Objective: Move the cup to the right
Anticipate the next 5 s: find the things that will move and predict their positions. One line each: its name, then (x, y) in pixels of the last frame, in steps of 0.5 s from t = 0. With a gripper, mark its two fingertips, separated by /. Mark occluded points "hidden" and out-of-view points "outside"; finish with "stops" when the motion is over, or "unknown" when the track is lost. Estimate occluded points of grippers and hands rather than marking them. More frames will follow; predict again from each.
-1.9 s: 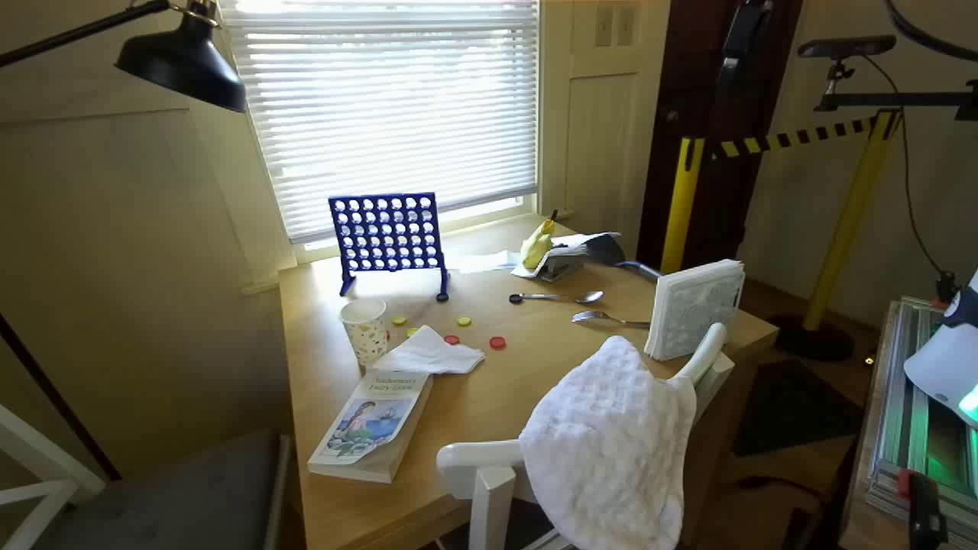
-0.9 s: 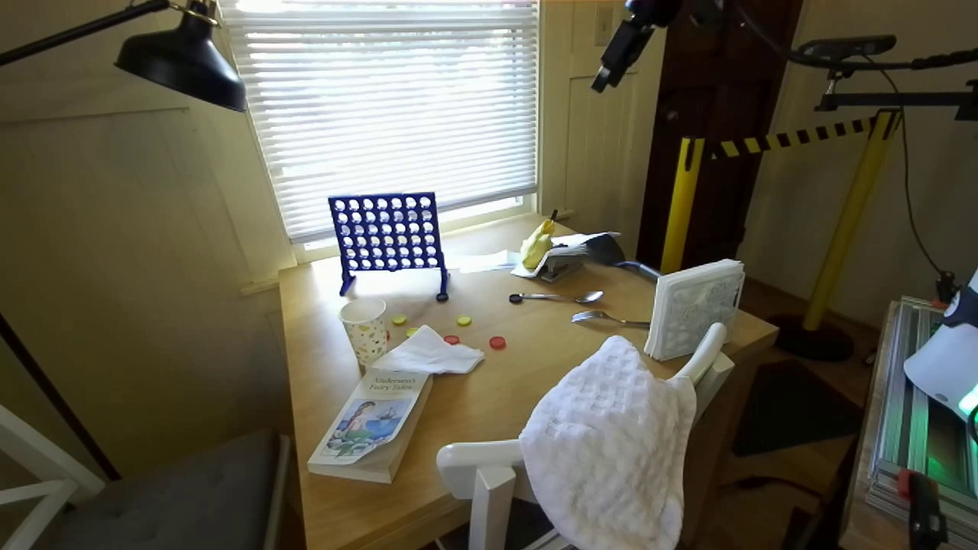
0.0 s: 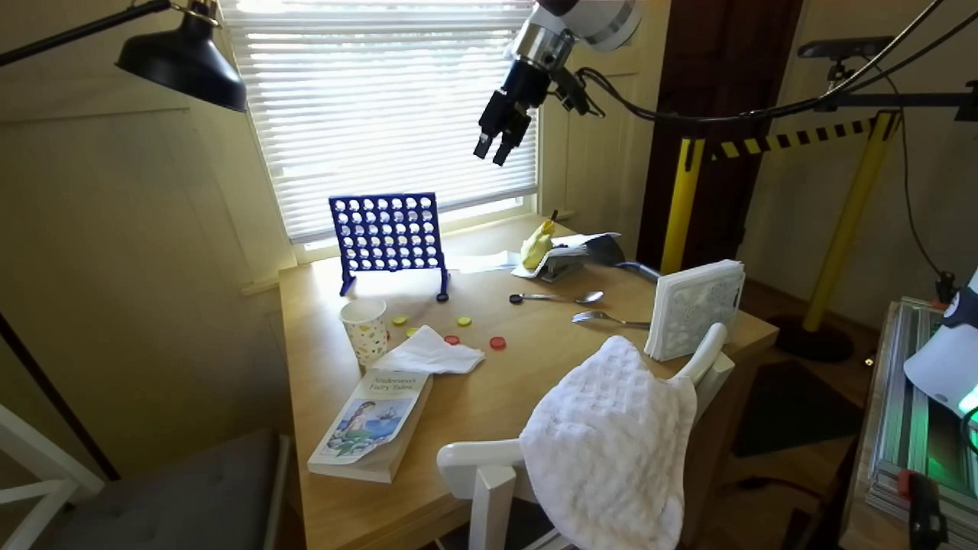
gripper: (497, 164)/(480, 158) (488, 165)/(470, 156) (476, 221)/(452, 212) (487, 254)/(463, 250) (448, 251)/(418, 248) (435, 275)/(401, 274) (426, 290)/(399, 291) (416, 296)/(406, 297) (409, 290)/(385, 293) (409, 289)/(382, 291) (396, 289)/(368, 289)

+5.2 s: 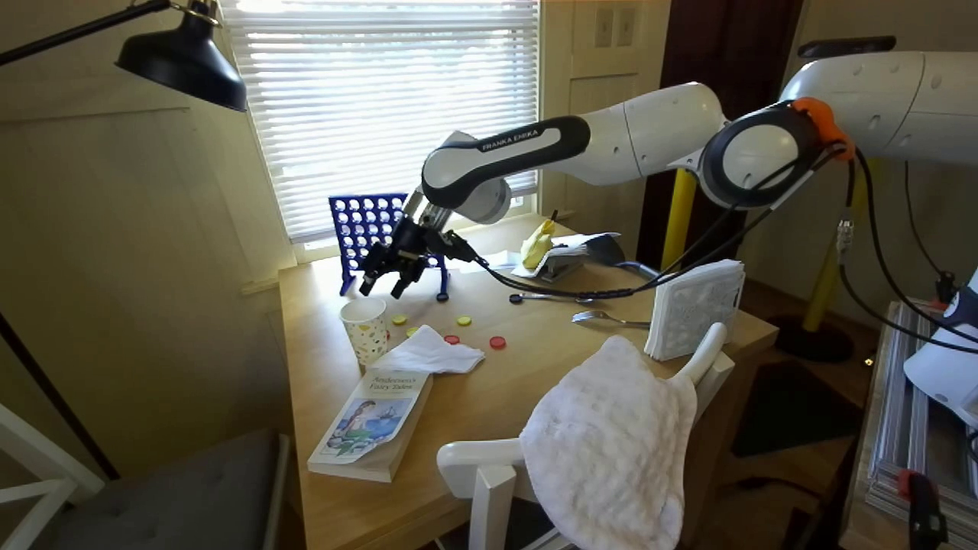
white speckled paper cup: (367, 332) (367, 332) (362, 330) (348, 312) (333, 282) (338, 296) (338, 327) (351, 350) (400, 387) (446, 374) (450, 317)
gripper: (396, 297)/(367, 295) (384, 302)/(367, 299) (375, 297)/(374, 297) (366, 285)/(365, 285) (358, 253)/(357, 253) (360, 262)/(358, 262) (362, 296)/(360, 295) (356, 297)/(354, 297) (401, 339)/(400, 340) (439, 340)/(437, 341) (439, 267)/(437, 268)

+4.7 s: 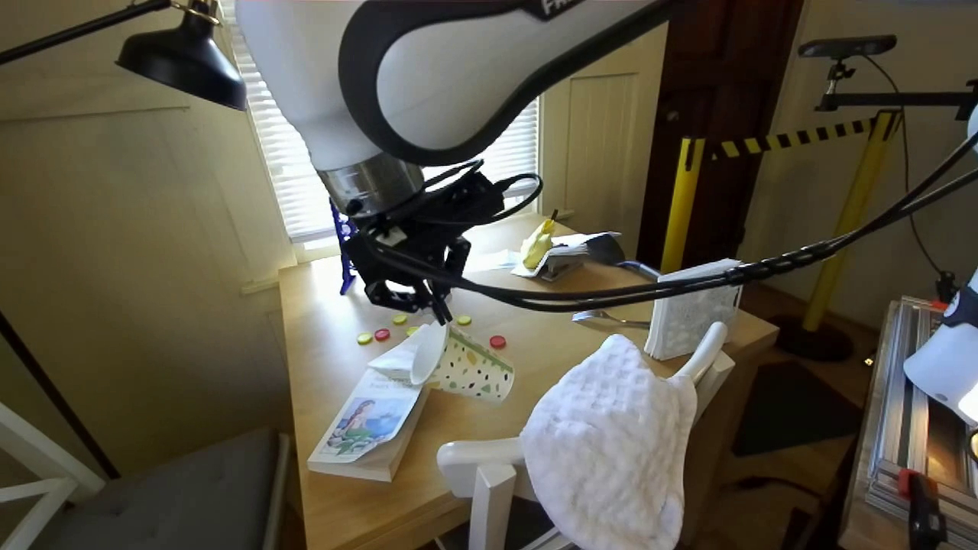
white speckled paper cup: (460, 362) (447, 299) (455, 286) (480, 282) (526, 268) (575, 194) (674, 75) (729, 31) (768, 14) (785, 6) (787, 3)
gripper: (443, 318)/(442, 319) (440, 249)/(438, 250) (439, 231)/(437, 232) (499, 227)/(496, 227) (531, 231)/(527, 230) (633, 149)/(630, 148) outside outside outside outside outside

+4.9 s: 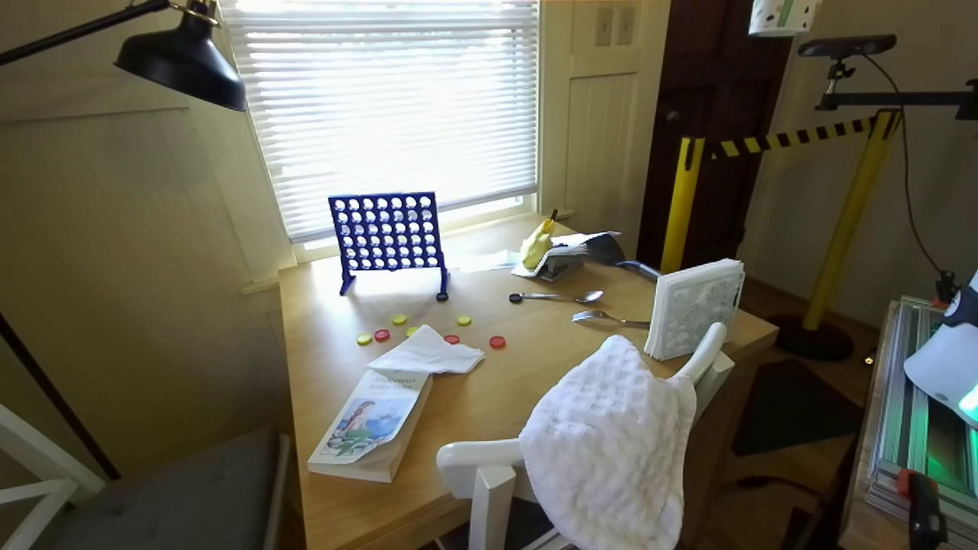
white speckled paper cup: (785, 3) (790, 2) (794, 2) (790, 4) (771, 14) (759, 19) (753, 20) (685, 73) (647, 116) (628, 150) (616, 182)
gripper: outside outside outside outside outside outside outside (692, 39)/(692, 38) (654, 87)/(654, 87) (647, 100)/(647, 99) (623, 149)/(623, 149)

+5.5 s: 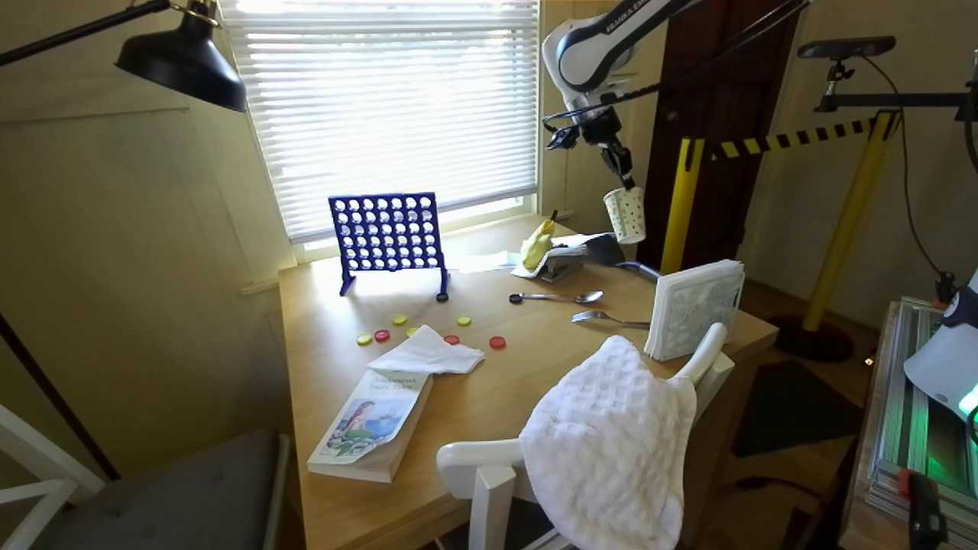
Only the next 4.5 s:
white speckled paper cup: (627, 214) (626, 217) (614, 217) (608, 224) (602, 232) (593, 241) (585, 255) (593, 265) (606, 266) (614, 267)
gripper: (631, 185)/(631, 184) (630, 187)/(629, 187) (615, 194)/(615, 193) (607, 204)/(607, 203) (600, 212)/(600, 211) (592, 219)/(592, 218) (588, 230)/(588, 229) (594, 243)/(595, 231) (599, 244)/(594, 222) (592, 214)/(574, 196)

